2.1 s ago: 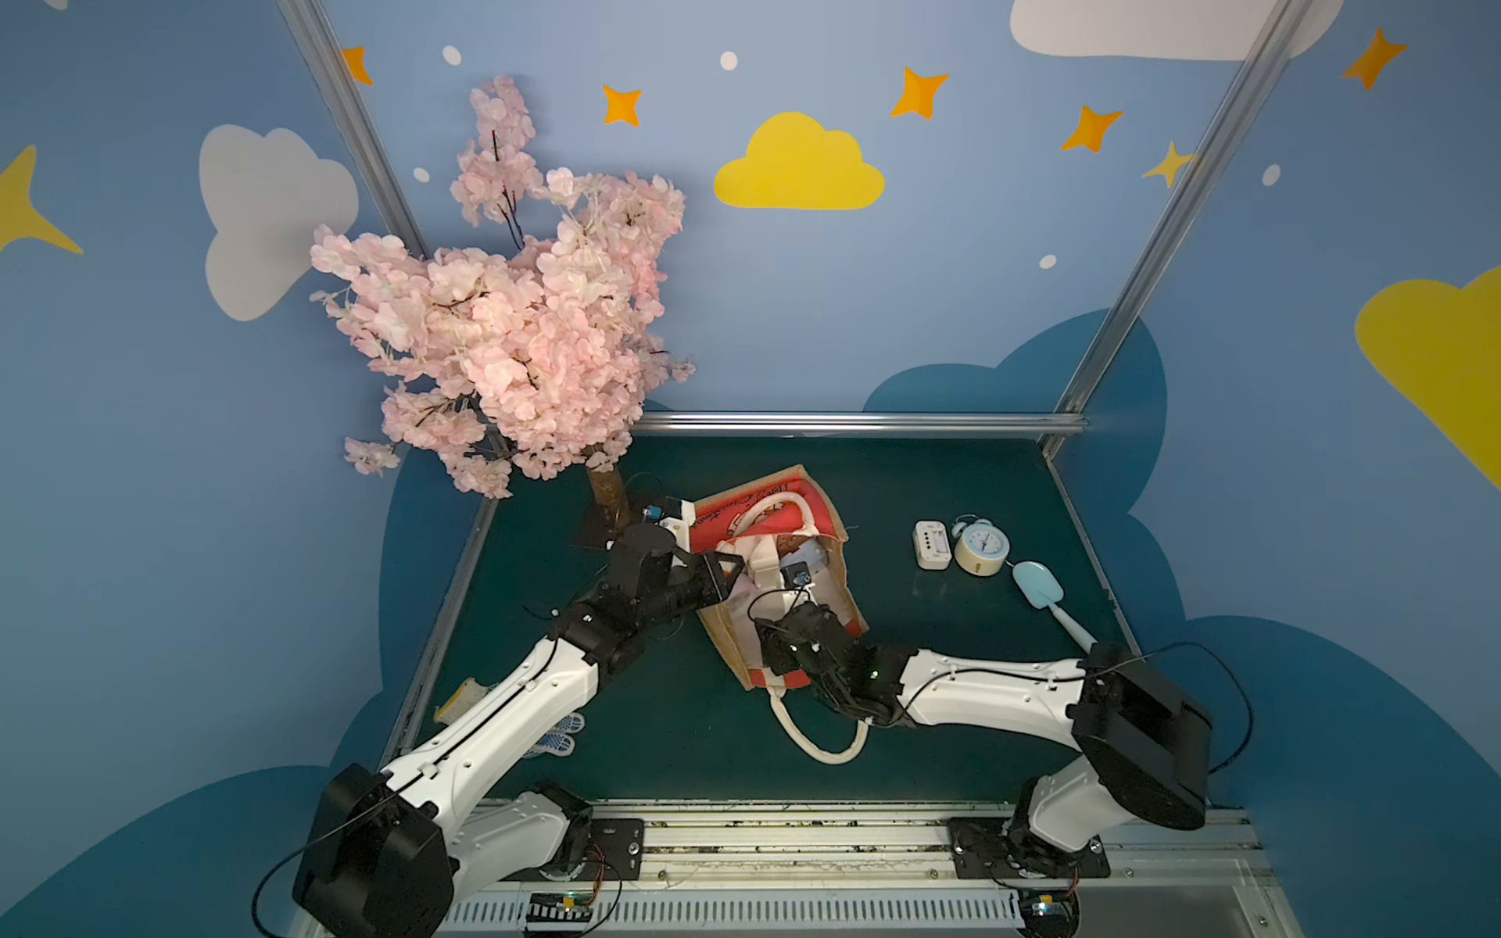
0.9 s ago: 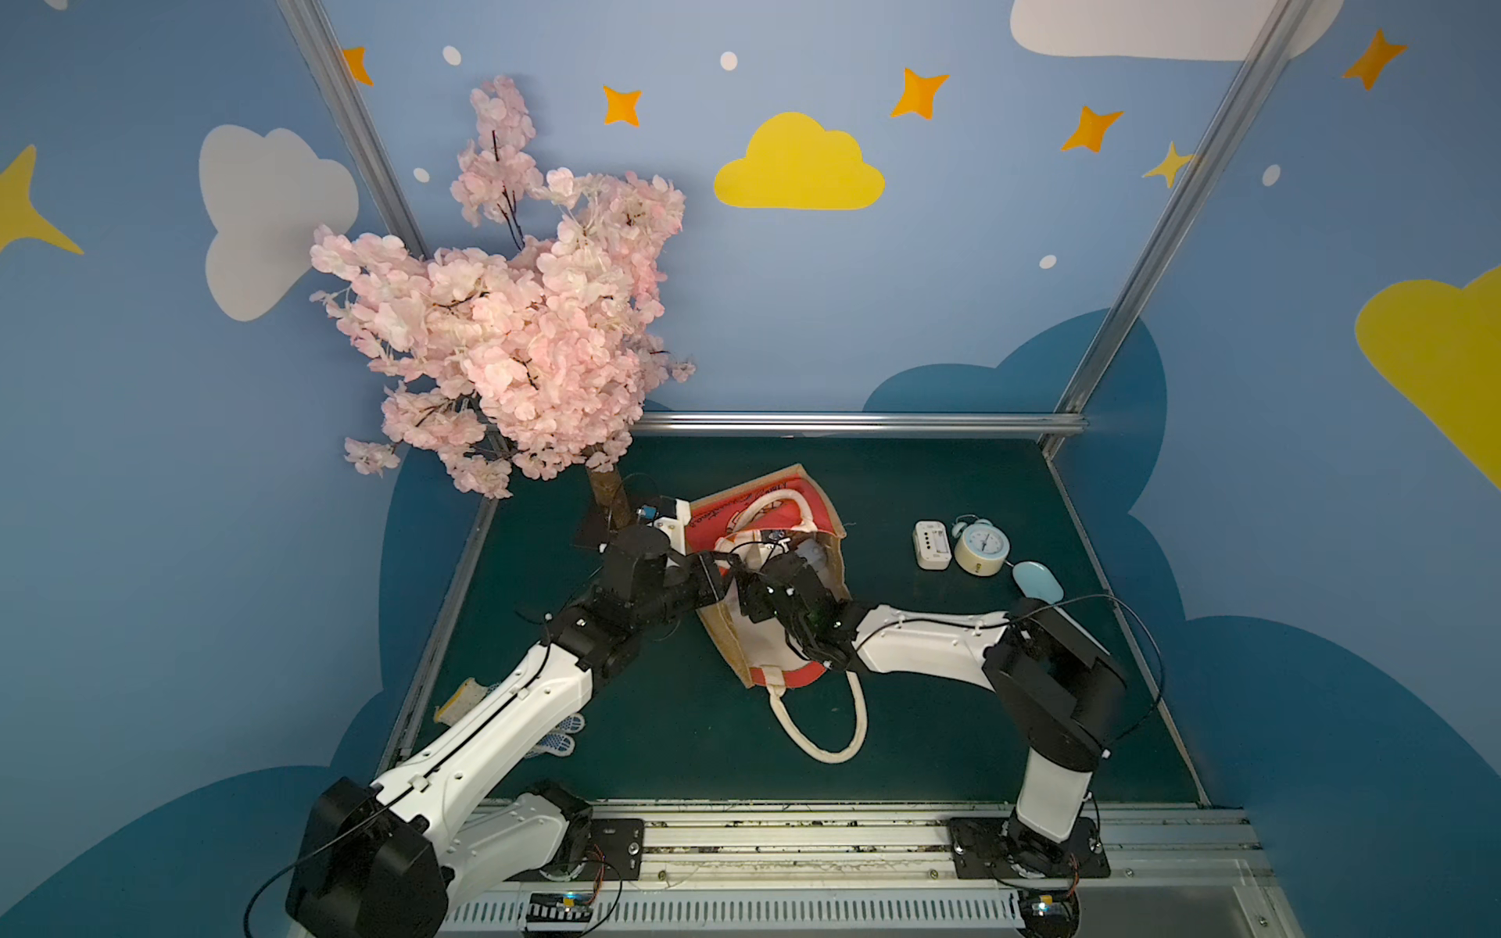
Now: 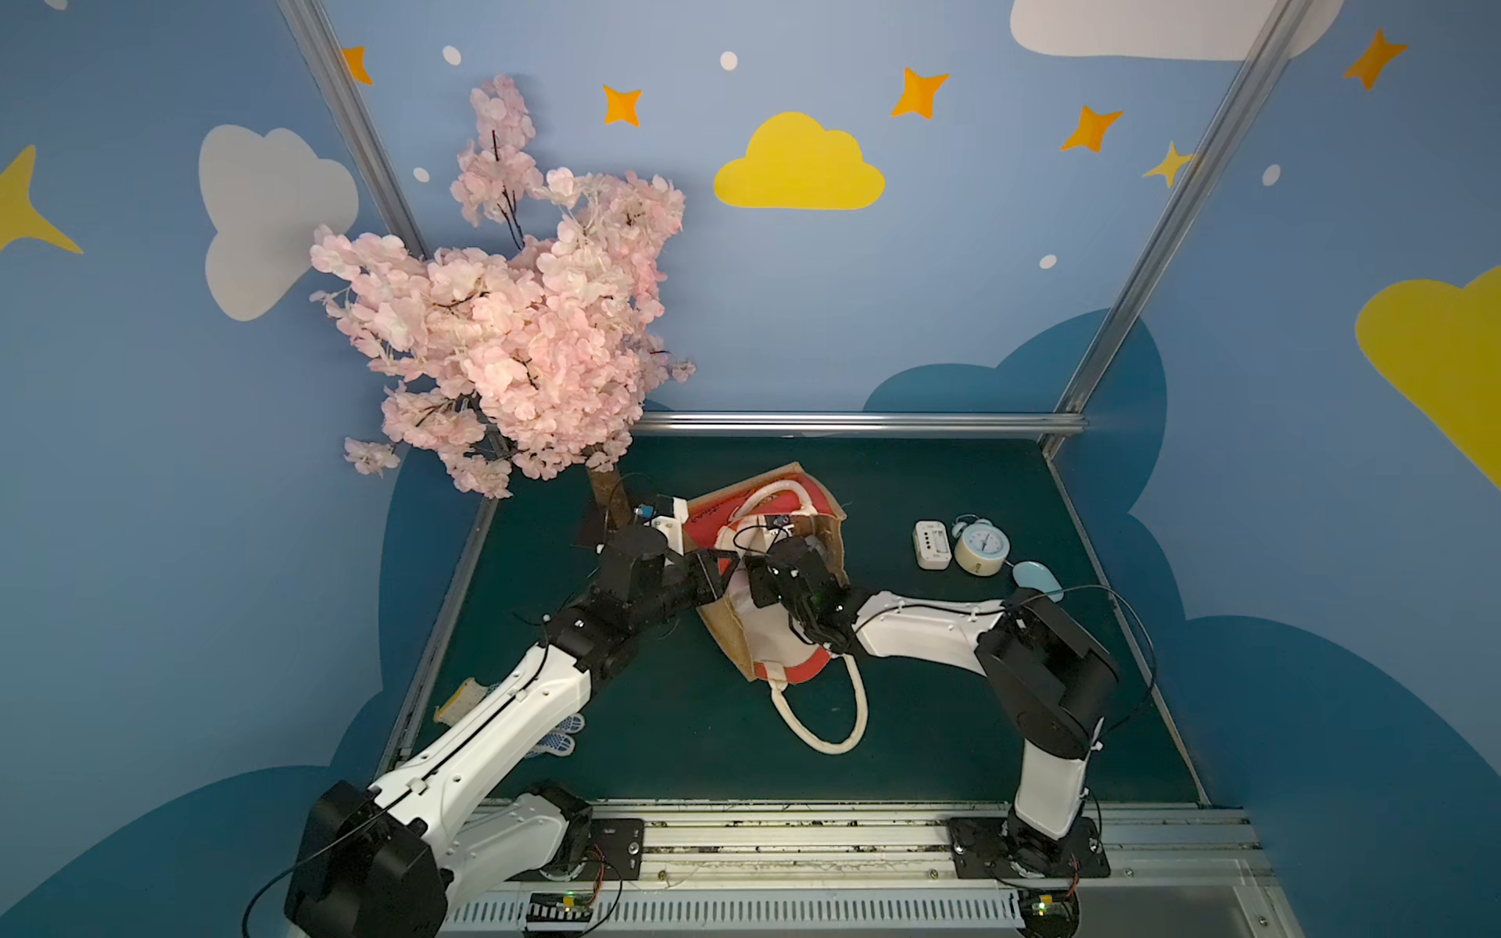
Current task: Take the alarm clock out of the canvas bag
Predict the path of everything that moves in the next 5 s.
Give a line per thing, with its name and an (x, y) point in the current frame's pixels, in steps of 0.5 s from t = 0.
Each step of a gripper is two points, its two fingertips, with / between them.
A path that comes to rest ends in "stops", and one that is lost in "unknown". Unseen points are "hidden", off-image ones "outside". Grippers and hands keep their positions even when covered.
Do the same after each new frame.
robot's right gripper: (748, 559)/(774, 551) (763, 587)/(787, 577) (771, 602)/(797, 589) (759, 612)/(796, 594) (751, 599)/(788, 579) (749, 605)/(782, 582) (749, 607)/(778, 585) (754, 602)/(774, 587) (765, 600)/(785, 586) stops

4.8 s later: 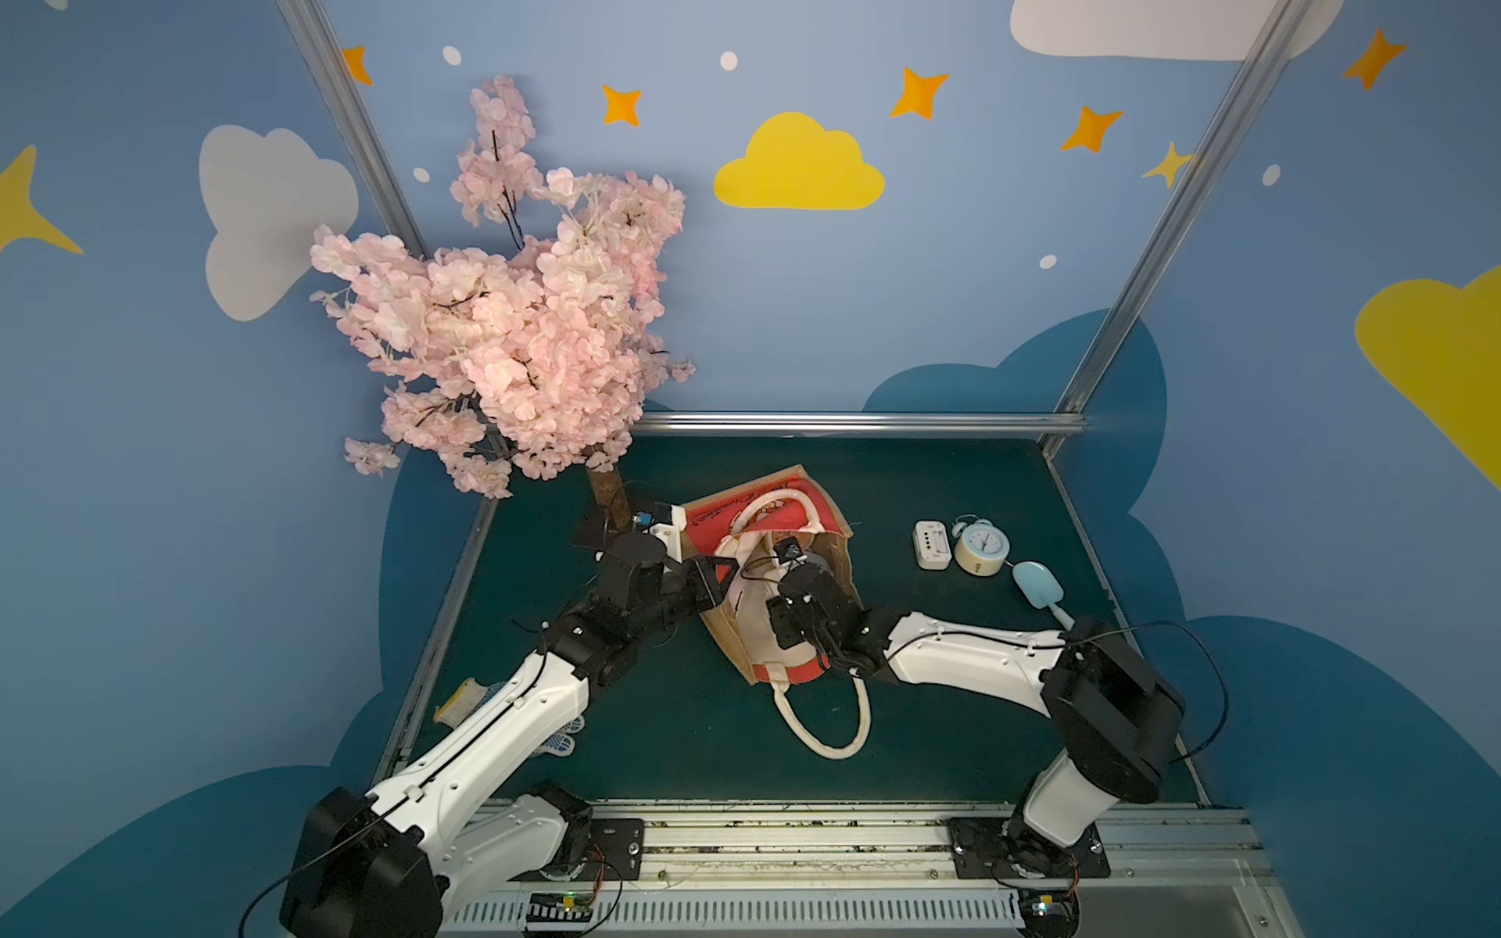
white rectangular alarm clock: (790, 577) (809, 586) (833, 600) (884, 570) (915, 544) (908, 521) (903, 502) (909, 497) (912, 485) (926, 474) (947, 481)
robot's right gripper: (771, 601)/(794, 592) (781, 592)/(805, 582) (821, 602)/(845, 587) (879, 564)/(905, 552) (903, 543)/(929, 536) (896, 514)/(920, 511) (892, 493)/(915, 492) (894, 489)/(917, 488) (906, 474)/(928, 476) (919, 458)/(942, 460) (938, 471)/(961, 472)

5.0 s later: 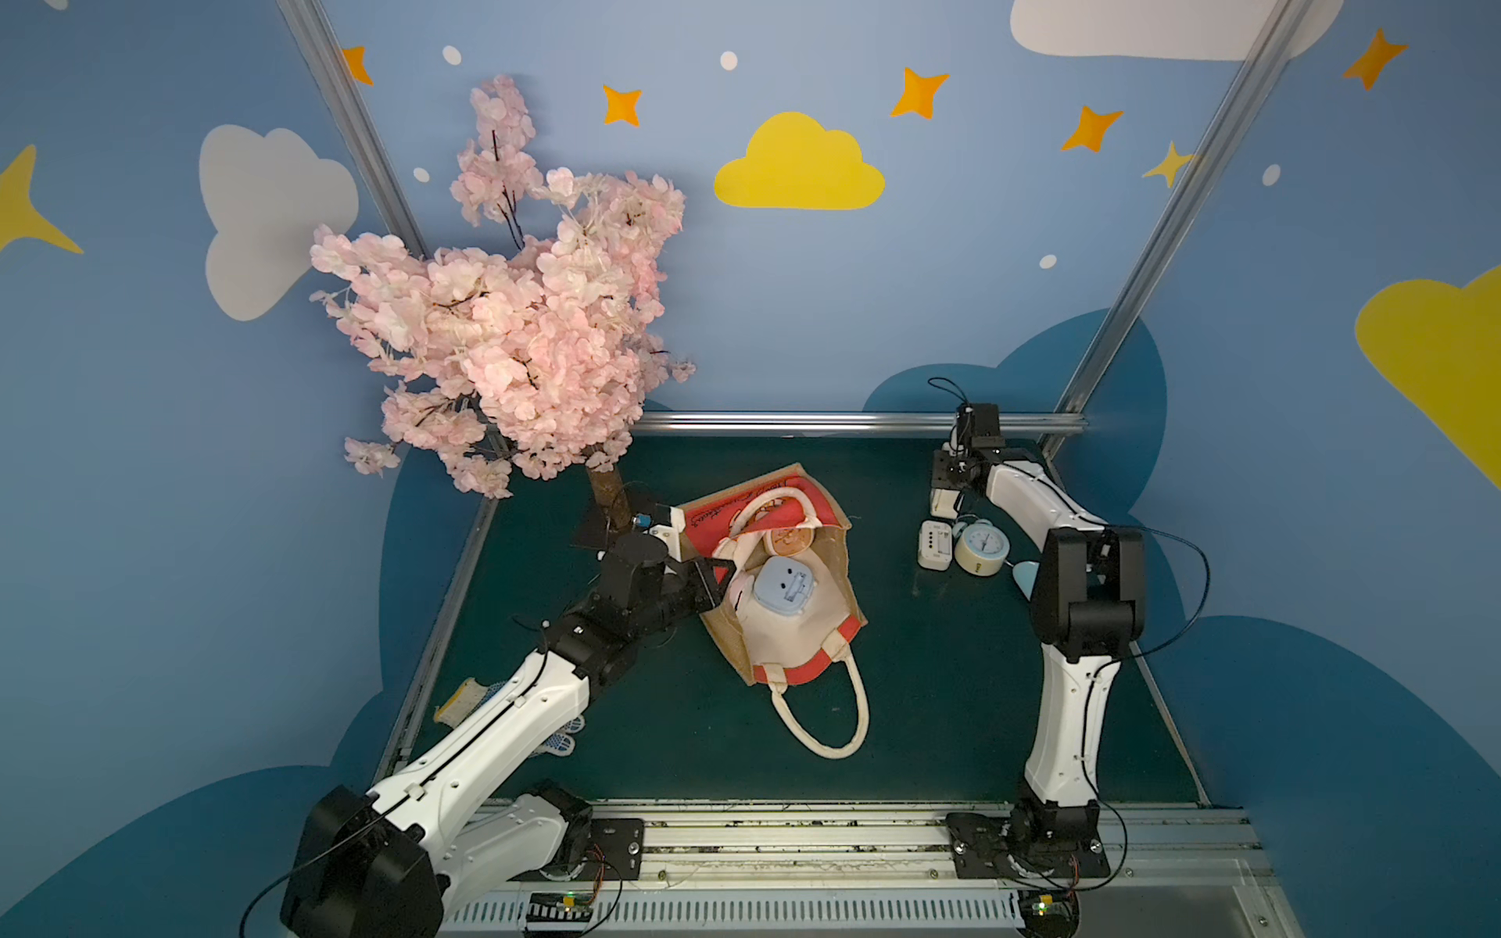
robot's right gripper: (938, 471)/(961, 472) (937, 476)/(959, 477) (935, 473)/(957, 475) (926, 497)/(962, 501) (928, 496)/(968, 501) (938, 483)/(980, 493) (913, 529)/(955, 538) (894, 572)/(940, 575) (880, 606)/(927, 601) (839, 633)/(885, 615) (800, 647)/(840, 623)

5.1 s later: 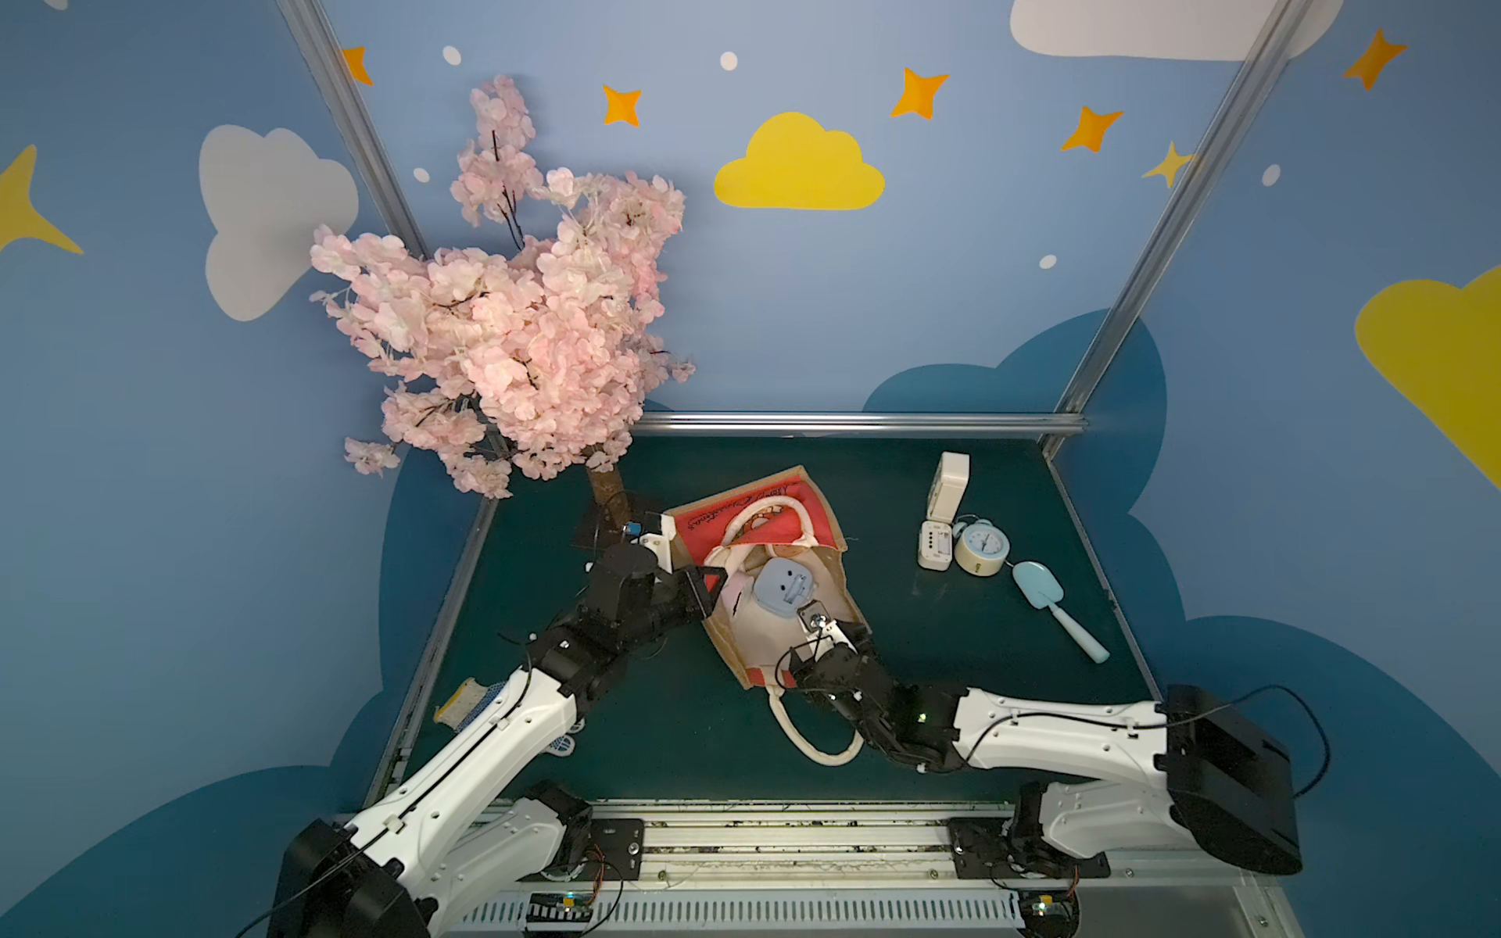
robot's left gripper: (715, 576)/(724, 573) (714, 578)/(724, 575) (714, 578)/(724, 575) (714, 578)/(724, 575) (713, 577)/(723, 574) (713, 577)/(722, 574) (720, 577)/(728, 575) (746, 586)/(754, 585) stops
robot's right gripper: (795, 647)/(835, 623) (776, 622)/(815, 599) (775, 618)/(813, 595) (780, 626)/(814, 604) (766, 620)/(800, 601) (779, 614)/(816, 601) (777, 602)/(815, 601) (780, 593)/(815, 603) (767, 588)/(793, 599) (764, 588)/(789, 600) (781, 592)/(803, 604)

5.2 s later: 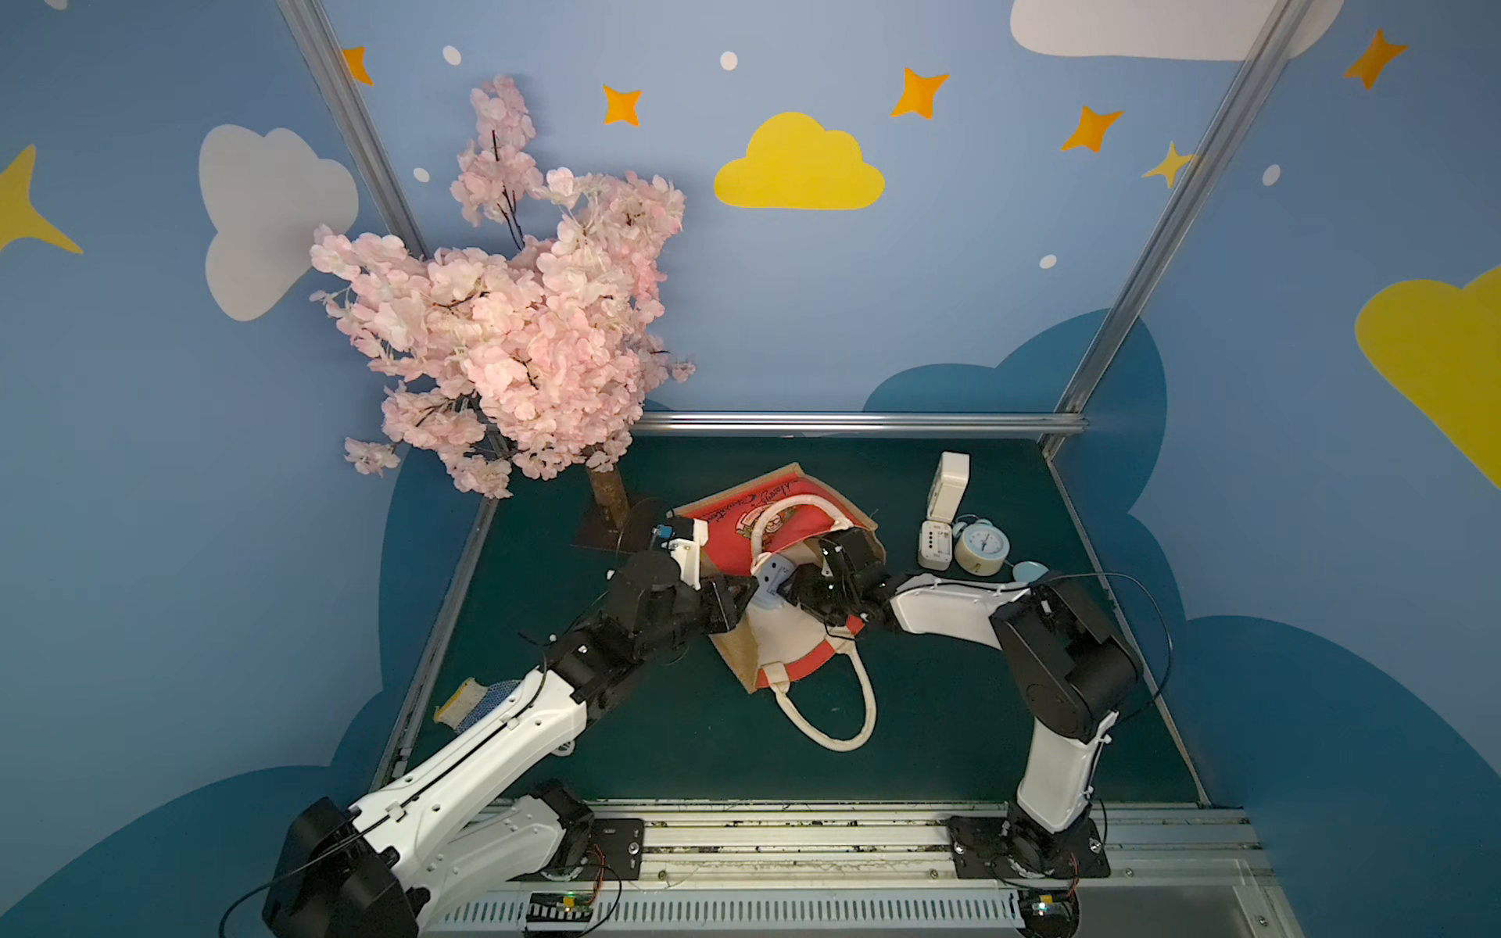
light blue square alarm clock: (781, 582) (781, 582) (781, 586) (784, 605) (785, 622) (781, 620) (781, 621) (781, 621) (783, 621) (788, 621) (812, 618)
robot's right gripper: (781, 588)/(802, 601) (775, 587)/(790, 597) (786, 594)/(792, 599) (807, 603)/(814, 606) (800, 614)/(811, 615) (787, 622)/(818, 622) (793, 617)/(819, 618) (797, 617)/(818, 618) (797, 614)/(804, 615) (808, 616)/(814, 616) (819, 622)/(825, 622)

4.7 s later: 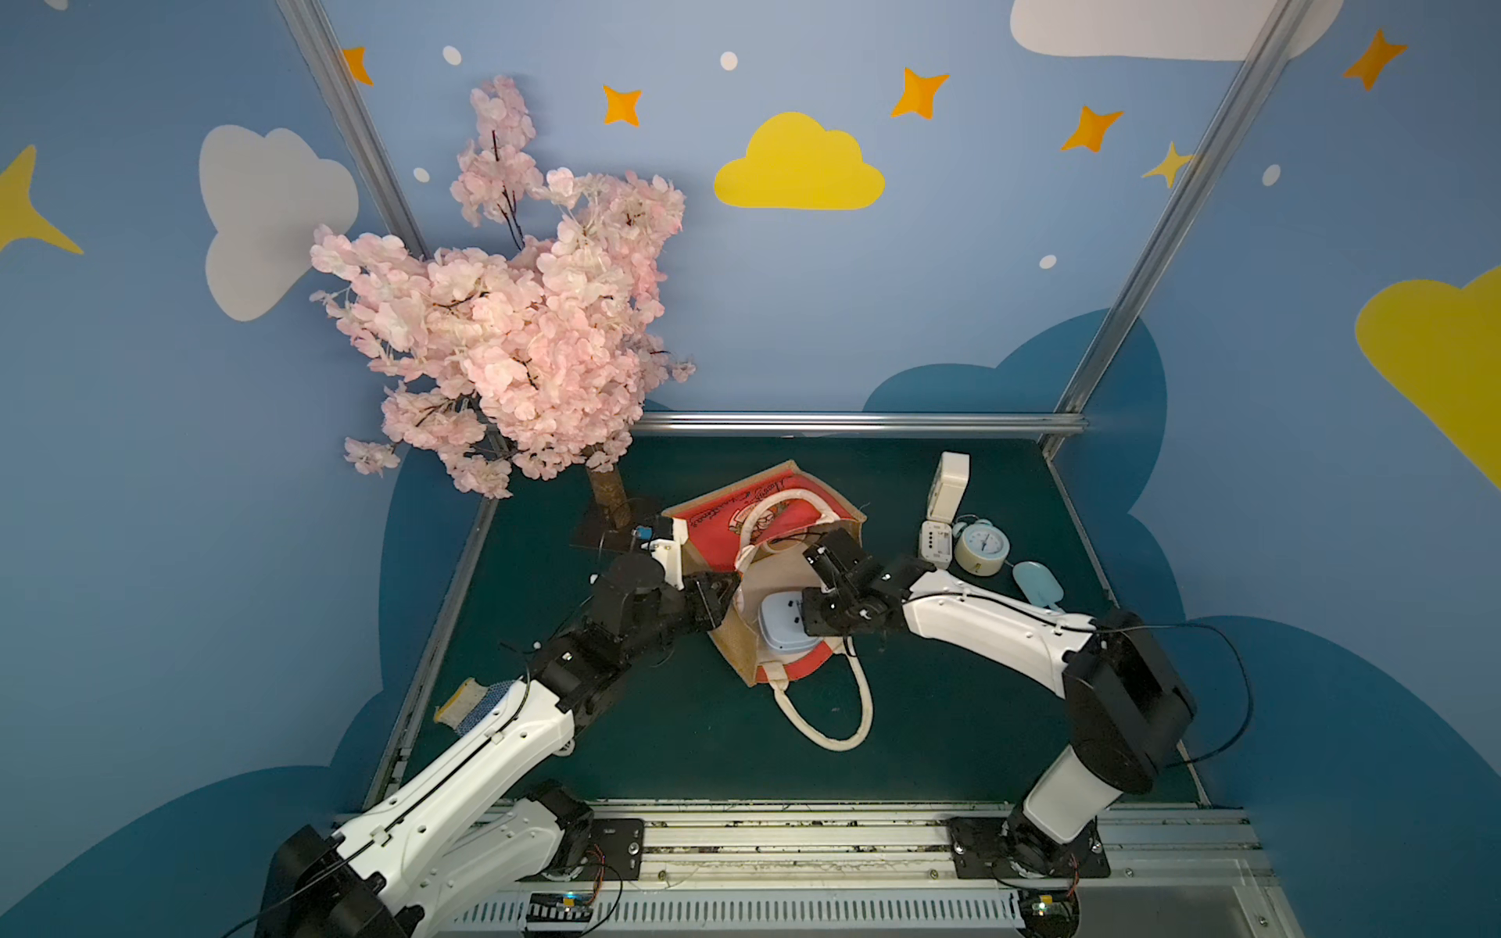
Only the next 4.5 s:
light blue square alarm clock: (790, 621) (827, 615) (874, 608) (935, 603) (957, 603) stops
robot's right gripper: (809, 619)/(816, 619) (832, 616)/(838, 615) (900, 603)/(906, 603) (974, 610)/(981, 613) (982, 613)/(988, 616) (987, 604)/(993, 607) (977, 591)/(1006, 603) (977, 579)/(1011, 594) (930, 590)/(964, 602) (842, 624)/(874, 624)

